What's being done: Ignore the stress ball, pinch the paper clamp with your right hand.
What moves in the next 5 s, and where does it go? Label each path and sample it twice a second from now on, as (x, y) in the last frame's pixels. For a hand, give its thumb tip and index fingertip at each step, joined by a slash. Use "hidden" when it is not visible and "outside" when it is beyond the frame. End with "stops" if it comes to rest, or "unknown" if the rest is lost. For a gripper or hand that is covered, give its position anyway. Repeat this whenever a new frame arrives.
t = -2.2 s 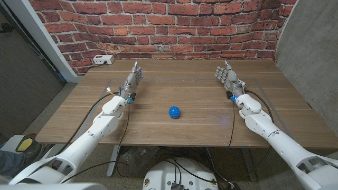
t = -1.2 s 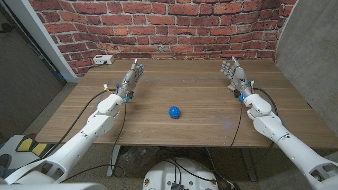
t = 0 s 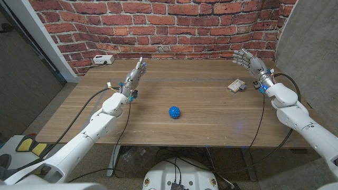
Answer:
left robot hand: (142, 58)/(145, 63) (141, 59)/(144, 64) (142, 60)/(144, 66) (143, 60)/(144, 66) (143, 60)/(144, 65) (142, 59)/(143, 65) (142, 60)/(142, 66) stops
right robot hand: (243, 50)/(234, 51) (240, 50)/(237, 49) (242, 54)/(239, 47) (242, 59)/(240, 47) (243, 64)/(239, 50) (244, 68)/(238, 55) (247, 73)/(238, 60) (250, 77)/(239, 65) (252, 82)/(238, 68) (252, 84)/(239, 71) (252, 86)/(238, 74)

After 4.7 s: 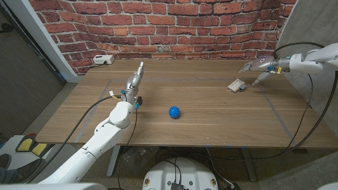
right robot hand: (252, 84)/(239, 72) (251, 87)/(238, 74) (252, 87)/(238, 76) (253, 87)/(239, 77) (253, 87)/(239, 79) stops

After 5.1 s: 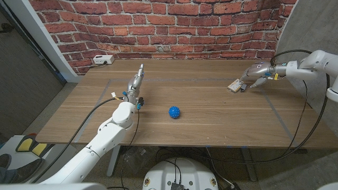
grey binder clip: (243, 88) (242, 87) (241, 86) (240, 85) (239, 83) (240, 82) (240, 81) (240, 80) (241, 80) (242, 80) (246, 81)
right robot hand: (250, 87)/(240, 81) (248, 87)/(240, 82) (246, 87)/(240, 83) (245, 86)/(239, 83) (244, 84)/(239, 82) (244, 82)/(239, 81) (244, 81)/(239, 80) (243, 79)/(238, 79) (245, 79)/(239, 79) (246, 80)/(241, 80) (249, 80)/(243, 80)

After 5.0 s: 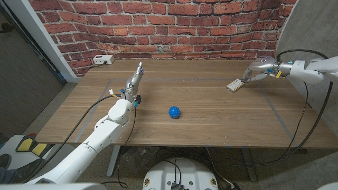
grey binder clip: (246, 81) (246, 83) (247, 85) (246, 86) (245, 87) (244, 86) (243, 85) (243, 88) stops
left robot hand: (141, 62)/(143, 69) (141, 63)/(143, 69) (141, 64)/(143, 70) (141, 65)/(142, 72) (141, 66)/(142, 73) (141, 67)/(142, 74) (140, 68)/(142, 75) (140, 69)/(141, 76) (139, 69)/(141, 77) (139, 69)/(141, 76) (137, 67)/(140, 74)
right robot hand: (249, 80)/(243, 80) (249, 83)/(244, 82) (250, 85)/(245, 84) (249, 86)/(244, 84) (248, 88)/(242, 84) (247, 88)/(239, 82) (247, 87)/(239, 81) (247, 87)/(239, 80) (248, 87)/(239, 80) (245, 85)/(239, 77) (239, 80)/(237, 69)

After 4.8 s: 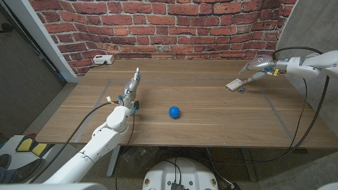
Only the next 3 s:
left robot hand: (138, 68)/(140, 75) (137, 65)/(139, 72) (136, 62)/(138, 68) (134, 59)/(137, 65) (132, 56)/(137, 62) stops
right robot hand: (241, 84)/(239, 73) (236, 72)/(235, 63) (232, 60)/(232, 52) (231, 49)/(232, 43) (234, 44)/(233, 41) (238, 42)/(233, 43) (243, 44)/(232, 49)

